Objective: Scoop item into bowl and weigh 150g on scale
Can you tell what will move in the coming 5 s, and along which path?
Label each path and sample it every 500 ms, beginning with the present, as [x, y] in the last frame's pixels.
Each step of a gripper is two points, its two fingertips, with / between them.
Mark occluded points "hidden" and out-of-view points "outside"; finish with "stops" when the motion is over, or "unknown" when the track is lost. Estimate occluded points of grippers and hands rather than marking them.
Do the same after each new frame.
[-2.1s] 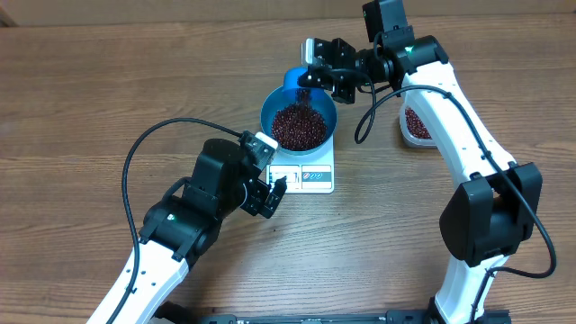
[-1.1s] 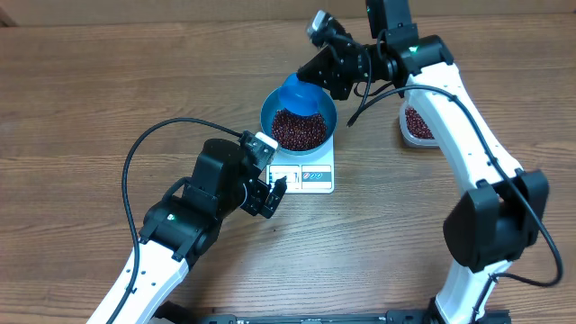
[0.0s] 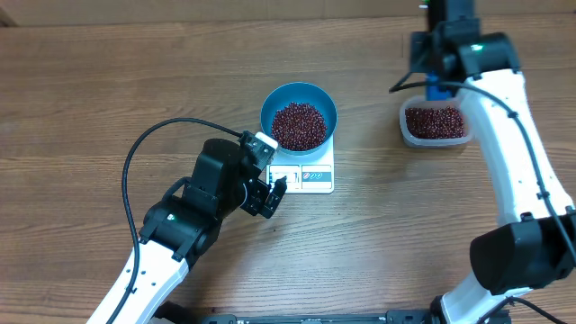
blue measuring scoop: [438, 84] [452, 97] [439, 109] [436, 114] [435, 117] [436, 118] [437, 119] [438, 120] [441, 120] stops
robot's right gripper: [440, 51]/[440, 51] [454, 70]/[454, 70] [443, 82]/[443, 82] [439, 87]/[439, 87] [438, 94]/[440, 94] [439, 99]/[440, 100] [438, 103]/[442, 104] stops

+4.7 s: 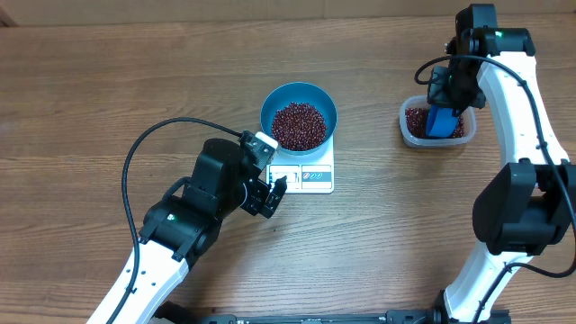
blue measuring scoop: [443, 118] [443, 116] [443, 115] [443, 115] [447, 99] [388, 76] [348, 84] [314, 91] [296, 111] stops
robot's right gripper: [442, 104]/[442, 104] [442, 102]/[442, 102] [442, 101]/[442, 101] [442, 101]/[442, 101] [448, 87]/[448, 87] [388, 71]/[388, 71] [345, 75]/[345, 75] [320, 87]/[320, 87] [301, 107]/[301, 107] stops

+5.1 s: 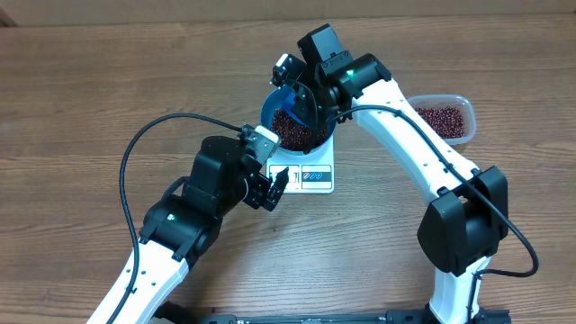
blue measuring scoop: [298, 107] [296, 114] [295, 120] [295, 124] [296, 119] [297, 116] [297, 115] [305, 111] [311, 106] [315, 103] [305, 107]
robot's right gripper: [303, 106]/[303, 106] [303, 119]/[303, 119] [298, 121]/[298, 121] [299, 118]/[299, 118] [307, 107]/[307, 107] [306, 104]/[306, 104] [306, 104]/[306, 104] [313, 100]/[313, 100] [318, 97]/[318, 97] [321, 94]/[321, 94] [311, 99]/[311, 99]

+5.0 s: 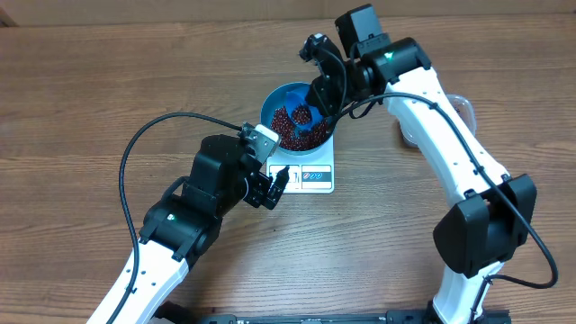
blue measuring scoop: [305, 107] [310, 105] [305, 106] [297, 109] [300, 106] [322, 91] [384, 73] [444, 87] [464, 103] [455, 103] [449, 106]
robot's right gripper: [311, 99]/[311, 99] [313, 95]/[313, 95] [314, 94]/[314, 94] [305, 99]/[305, 99] [305, 99]/[305, 99] [332, 80]/[332, 80] [405, 66]/[405, 66] [455, 80]/[455, 80] [458, 89]/[458, 89] stops

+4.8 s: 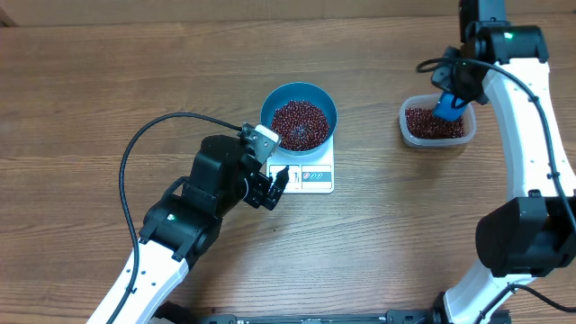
blue measuring scoop: [450, 103] [448, 110] [446, 117] [445, 124] [444, 125] [444, 126] [444, 124] [443, 124] [441, 127] stops
robot's right gripper: [454, 87]/[454, 87] [452, 88]/[452, 88] [444, 85]/[459, 109] [440, 82]/[464, 116] [438, 87]/[472, 119] [449, 135]/[492, 162] [450, 131]/[491, 158] [452, 126]/[493, 153] [447, 135]/[487, 161] [446, 130]/[486, 156] [427, 112]/[470, 131]

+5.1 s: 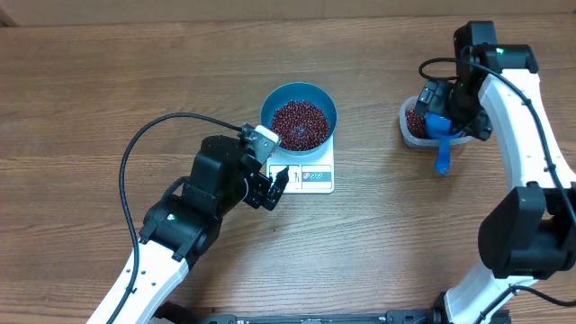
robot's left gripper: [244, 144]/[285, 170] [244, 145]/[285, 171] [244, 145]/[285, 171] [245, 145]/[286, 171] [247, 147]/[287, 173] [235, 161]/[276, 185] [207, 205]/[247, 231] [200, 201]/[244, 226] [159, 197]/[213, 213] [146, 196]/[203, 205] [131, 187]/[188, 187]
robot's right gripper: [424, 114]/[467, 131] [443, 118]/[496, 133] stops

